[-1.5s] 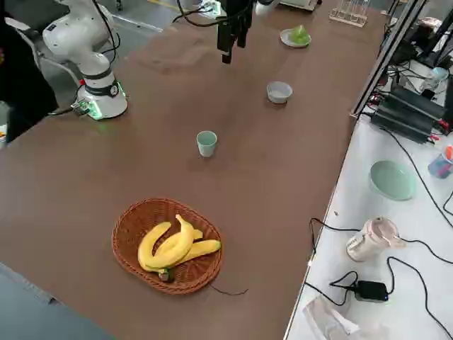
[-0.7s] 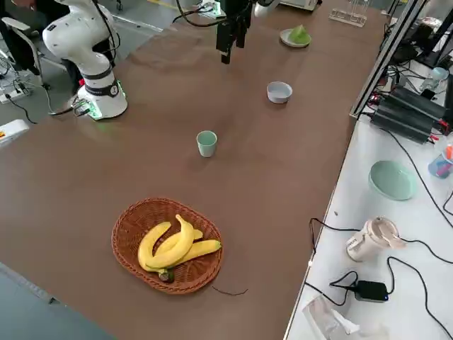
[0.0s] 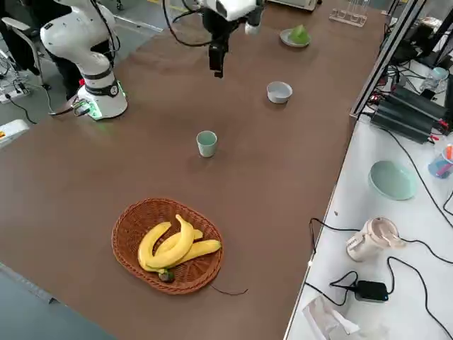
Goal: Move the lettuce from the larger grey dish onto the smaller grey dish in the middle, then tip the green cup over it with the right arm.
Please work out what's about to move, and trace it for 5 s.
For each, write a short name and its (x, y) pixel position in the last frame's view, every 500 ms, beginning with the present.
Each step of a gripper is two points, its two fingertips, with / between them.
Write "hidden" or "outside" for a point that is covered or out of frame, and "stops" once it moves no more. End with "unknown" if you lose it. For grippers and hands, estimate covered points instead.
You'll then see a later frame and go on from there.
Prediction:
green lettuce leaf: (299, 35) (299, 35) (299, 35) (299, 35) (300, 32) (300, 29) (300, 28) (296, 34) (292, 40) (287, 53) (282, 66)
robot's left gripper: outside (305, 17)/(307, 11) (303, 29)/(302, 23) (304, 33)/(303, 27) (301, 33)/(301, 28) (302, 30)/(302, 29) (306, 19)/(306, 18) (308, 12)/(308, 12) (294, 35)/(294, 35) (278, 57)/(278, 57) (281, 67)/(280, 66)
robot's right gripper: (219, 76)/(224, 52) (222, 117)/(208, 94) (218, 142)/(198, 125) (211, 150)/(190, 139) (208, 163)/(189, 151) (214, 164)/(195, 153) (218, 165)/(200, 154) (220, 162)/(202, 152) (219, 159)/(201, 149) (217, 157)/(198, 147) (217, 151)/(198, 142)

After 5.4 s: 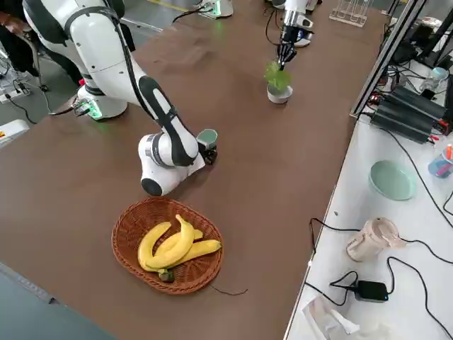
green lettuce leaf: (277, 76) (281, 82) (282, 85) stops
green cup: (207, 142) (223, 134) (238, 126) (254, 118) (263, 109) (268, 100) (273, 91) (275, 86) (275, 83) (275, 79) (273, 77)
robot's left gripper: (281, 68)/(281, 68) (285, 76)/(285, 76) (289, 77)/(285, 76) (296, 72)/(284, 70) (309, 47)/(296, 44) (322, 20)/(311, 17) outside outside outside outside outside
robot's right gripper: (215, 148)/(201, 142) (225, 142)/(212, 135) (246, 132)/(233, 125) (259, 127)/(247, 119) (273, 114)/(262, 104) (279, 100)/(270, 90) (278, 93)/(270, 81) (276, 94)/(269, 83) (276, 95)/(269, 83) (277, 85)/(273, 73) (272, 82)/(269, 69)

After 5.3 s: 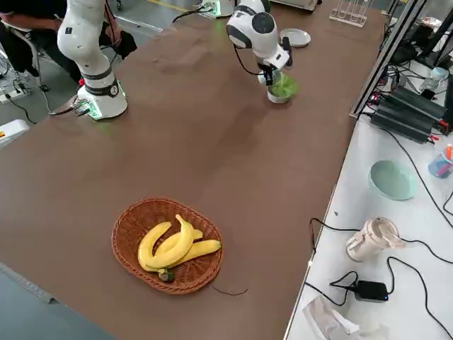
robot's right gripper: (269, 83)/(267, 70) (271, 86)/(271, 73) (272, 86)/(273, 73) (273, 84)/(275, 71) (270, 85)/(273, 72) (269, 85)/(272, 72) (268, 84)/(271, 71) (265, 83)/(269, 71) (266, 79)/(271, 67) (264, 77)/(270, 65) (263, 73)/(271, 62)

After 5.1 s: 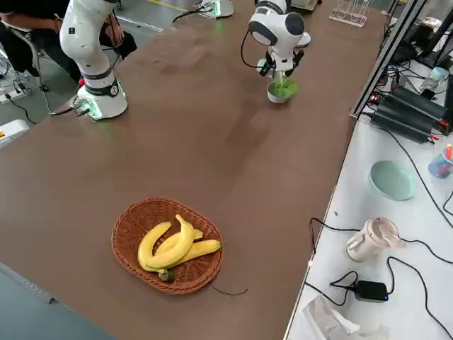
green cup: (270, 68) (271, 67) (272, 65) (271, 74) (264, 94) (250, 118) (231, 132) (217, 143) (211, 148) stops
robot's right gripper: (264, 73)/(271, 62) (264, 71)/(272, 60) (266, 68)/(276, 59) (265, 74)/(271, 62) (268, 101)/(265, 86) (256, 125)/(244, 115) (237, 139)/(222, 135) (224, 149)/(209, 146) (220, 154)/(205, 150) (222, 155)/(202, 149) (221, 158)/(201, 152)

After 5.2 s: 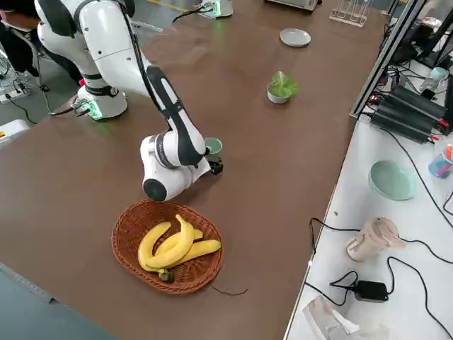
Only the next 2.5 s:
robot's right gripper: (220, 162)/(199, 156) (224, 169)/(203, 158) (250, 159)/(236, 140) (262, 138)/(263, 114) (260, 105)/(272, 83) (246, 99)/(263, 82)

